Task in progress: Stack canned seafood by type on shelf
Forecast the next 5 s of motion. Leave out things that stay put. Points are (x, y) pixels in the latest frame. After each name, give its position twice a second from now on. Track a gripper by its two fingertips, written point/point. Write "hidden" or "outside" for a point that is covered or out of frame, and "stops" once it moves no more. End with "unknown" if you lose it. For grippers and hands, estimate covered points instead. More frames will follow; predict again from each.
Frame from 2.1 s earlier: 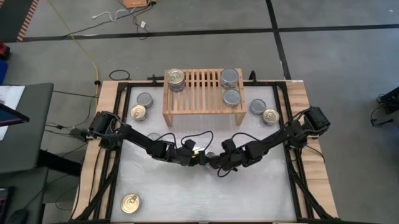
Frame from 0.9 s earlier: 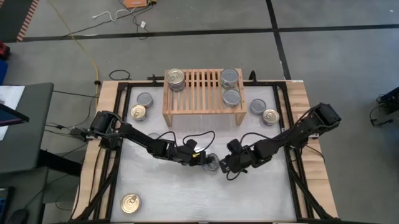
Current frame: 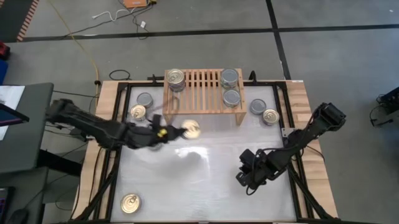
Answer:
gold pull-tab can: (190, 129) (162, 110) (166, 103) (173, 101) stops
robot's left gripper: (184, 129)/(187, 129) (152, 107)/(156, 105) (160, 101)/(162, 98) (171, 102)/(173, 99) (170, 99)/(172, 96) (169, 98)/(172, 94) (168, 95)/(171, 91) (167, 96)/(171, 92) (166, 95)/(170, 93) (166, 96)/(171, 93) (166, 94)/(172, 96)
robot's right gripper: (241, 168)/(243, 165) (234, 160)/(237, 158) (225, 152)/(228, 150) stops

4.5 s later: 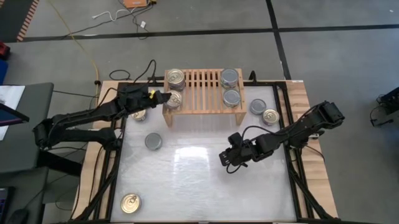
robot's left gripper: (166, 96)/(171, 93) (166, 94)/(172, 96) (162, 90)/(168, 90) (151, 94)/(158, 94) (150, 95)/(158, 95) (160, 104)/(167, 105) (156, 99)/(163, 98) (163, 102)/(170, 105) (168, 101)/(177, 106) (166, 97)/(177, 101) (166, 95)/(176, 99)

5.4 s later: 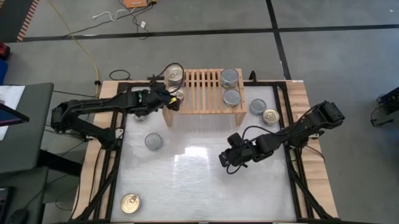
robot's left gripper: (165, 93)/(175, 96) (164, 92)/(175, 95) (165, 94)/(176, 98) (164, 94)/(174, 97) (154, 99)/(163, 103) (156, 128)/(164, 135) (148, 129)/(157, 133) (141, 117)/(150, 122) (130, 106)/(140, 111) (134, 110)/(143, 116) (135, 116)/(144, 122)

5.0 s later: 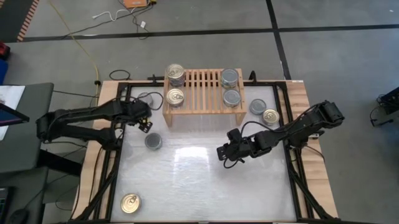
silver can: (153, 141) (154, 142) (171, 149) (178, 152) (199, 159) stops
robot's left gripper: (135, 116)/(144, 122) (137, 130)/(146, 136) (168, 144)/(175, 148) (159, 145)/(169, 146) (184, 151)/(192, 153) (182, 153)/(190, 154) (176, 153)/(185, 154) (171, 148)/(181, 151) (176, 150)/(185, 154) (180, 155)/(188, 159) (182, 153)/(191, 157)
robot's right gripper: (220, 148)/(223, 147) (220, 148)/(223, 147) (226, 154)/(228, 153) (245, 161)/(247, 158) (246, 161)/(248, 158) (230, 161)/(233, 160) (226, 157)/(232, 152) (227, 154)/(234, 149) (209, 156)/(214, 153) (206, 157)/(209, 155) (207, 158)/(210, 156)

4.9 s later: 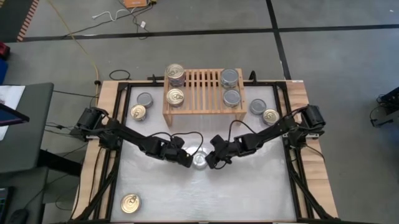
silver can: (199, 160) (200, 159) (201, 160) (203, 160) (203, 157) (203, 155) (194, 153) (189, 153) (192, 154) (210, 160) (201, 169)
robot's left gripper: (182, 154)/(191, 158) (185, 150)/(193, 154) (185, 150)/(193, 153) (179, 150)/(188, 154) (182, 155)/(190, 157) (178, 154)/(187, 157) (176, 154)/(185, 156) (173, 151)/(182, 153) (169, 146)/(179, 148) (194, 146)/(201, 152) (188, 149)/(196, 153)
robot's right gripper: (205, 158)/(208, 156) (206, 158)/(209, 156) (207, 158)/(208, 157) (208, 158)/(208, 158) (208, 159)/(208, 159) (211, 154)/(211, 153) (192, 153)/(192, 153) (205, 148)/(206, 147) (203, 149)/(206, 147) (227, 157)/(230, 154) (224, 169)/(226, 167)

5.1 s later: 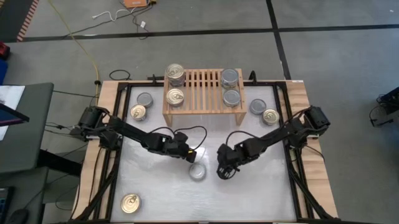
robot's left gripper: (187, 150)/(195, 154) (175, 158)/(184, 161) (174, 159)/(183, 163) (174, 158)/(183, 162) (174, 158)/(183, 162) (174, 159)/(183, 162) (175, 159)/(184, 162) (176, 166)/(185, 167) (185, 171)/(194, 172) (189, 172)/(197, 173) (193, 176)/(201, 176)
robot's right gripper: (224, 169)/(225, 167) (217, 166)/(218, 164) (208, 164)/(211, 162) (204, 169)/(209, 167) (204, 170)/(207, 169) (204, 168)/(207, 167) (203, 167)/(206, 165) (204, 167)/(205, 166) stops

